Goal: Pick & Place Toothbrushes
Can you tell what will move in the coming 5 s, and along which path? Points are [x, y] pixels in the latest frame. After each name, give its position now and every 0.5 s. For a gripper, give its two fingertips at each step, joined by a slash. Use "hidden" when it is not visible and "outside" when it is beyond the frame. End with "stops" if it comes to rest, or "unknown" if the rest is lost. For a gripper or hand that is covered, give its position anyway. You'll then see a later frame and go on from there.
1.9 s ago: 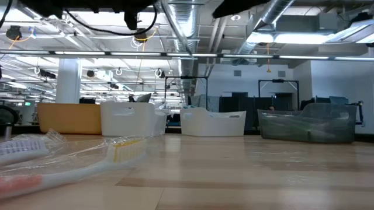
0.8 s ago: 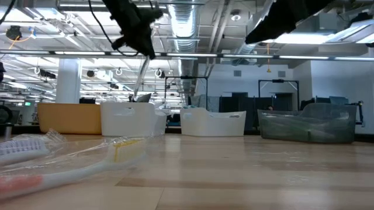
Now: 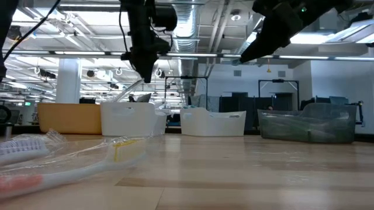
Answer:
gray wrapped toothbrush: [134, 86] [139, 95] [138, 103] [139, 109] stops
robot's left gripper: [148, 81]/[148, 81] [146, 94]/[146, 94] [145, 103]/[146, 103] [144, 102]/[148, 102] [143, 66]/[149, 62] [146, 3]/outside [123, 75]/[121, 41] outside outside outside outside

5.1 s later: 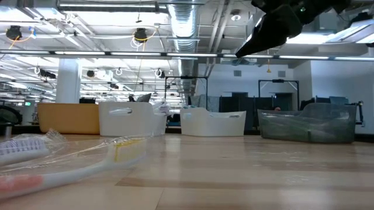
orange and white wrapped toothbrush: [48, 178] [48, 178] [48, 178] [48, 178] [48, 178] [48, 178] [49, 174] [57, 154] [65, 134] [86, 77] [115, 9]
robot's left gripper: outside outside outside outside outside [89, 3]/outside [63, 105]/[71, 81] [50, 173]/[56, 172] [44, 199]/[44, 200] [123, 34]/[123, 34] [129, 0]/[129, 0]
robot's right gripper: [239, 55]/[236, 56] [256, 48]/[247, 55] [313, 19]/[282, 35] [336, 14]/[296, 33] [332, 16]/[293, 34] [332, 16]/[293, 34] [332, 15]/[293, 34] [332, 15]/[293, 34] [332, 15]/[293, 34] [332, 16]/[292, 32] [303, 12]/[270, 19]

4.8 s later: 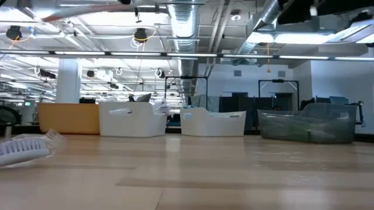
orange and white wrapped toothbrush: [109, 8] [124, 11] [120, 27] [116, 43] [106, 62] [93, 84] [87, 99] hidden hidden hidden hidden
robot's left gripper: [126, 7]/[126, 7] [131, 4]/[131, 4] [130, 28]/[130, 28] [125, 38]/[125, 38] [115, 57]/[115, 57] [102, 81]/[102, 81] [98, 98]/[98, 98] [92, 105]/[92, 105] [92, 105]/[92, 105] [101, 87]/[101, 87] [109, 58]/[106, 52]
robot's right gripper: [322, 10]/[282, 21] [277, 27]/[254, 30] [243, 52]/[235, 51] [251, 71]/[243, 71] [256, 62]/[245, 65] [256, 60]/[245, 64] [252, 57]/[241, 60] stops

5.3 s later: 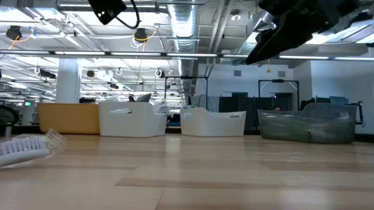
purple-bristled wrapped toothbrush: [12, 154] [12, 154] [12, 154] [12, 154] [12, 154] [12, 154] [12, 154] [13, 155] [14, 155] [38, 112] [101, 41]
robot's left gripper: [124, 13]/[118, 1] outside outside outside outside outside outside outside outside [10, 143]/[10, 143] [129, 26]/[129, 26]
robot's right gripper: [258, 56]/[246, 62] [266, 63]/[252, 70] [278, 35]/[257, 51] [273, 49]/[249, 64] [278, 58]/[251, 75] [298, 38]/[261, 62] [301, 38]/[264, 63] [301, 37]/[264, 63] [330, 22]/[279, 55] outside outside

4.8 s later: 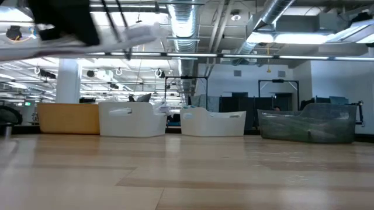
purple-bristled wrapped toothbrush: [71, 48] [146, 30] [146, 71] [147, 92] [150, 100] [155, 106] [158, 109] stops
robot's left gripper: [90, 52]/[90, 52] [162, 22]/[162, 22] [162, 68]/[162, 68] [155, 89]/[155, 89] [153, 96]/[153, 95] [151, 98]/[153, 96] [149, 57]/[151, 53] [125, 38]/[125, 38] [112, 41]/[112, 41] [108, 53]/[108, 53] [106, 58]/[106, 58]
robot's right gripper: outside outside outside [320, 25]/[277, 41] [311, 16]/[271, 35] [311, 13]/[274, 38] [281, 36]/[265, 43] [308, 72]/[308, 73] [296, 18]/[296, 18] [287, 41]/[287, 41] [287, 58]/[287, 58]

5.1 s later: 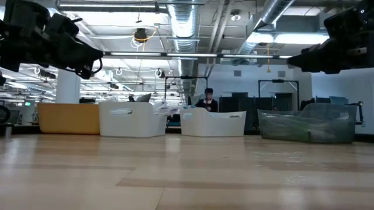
robot's left gripper: [104, 56]/[104, 56] [101, 54]/[101, 54] [101, 53]/[101, 53] [88, 41]/[88, 41] [70, 30]/[70, 30] [66, 13]/[66, 13] outside [62, 3]/[62, 3] outside outside [101, 32]/[101, 32]
robot's right gripper: [287, 61]/[287, 61] [287, 64]/[287, 64] [288, 64]/[288, 64] [294, 35]/[294, 35] [299, 23]/[299, 23] stops

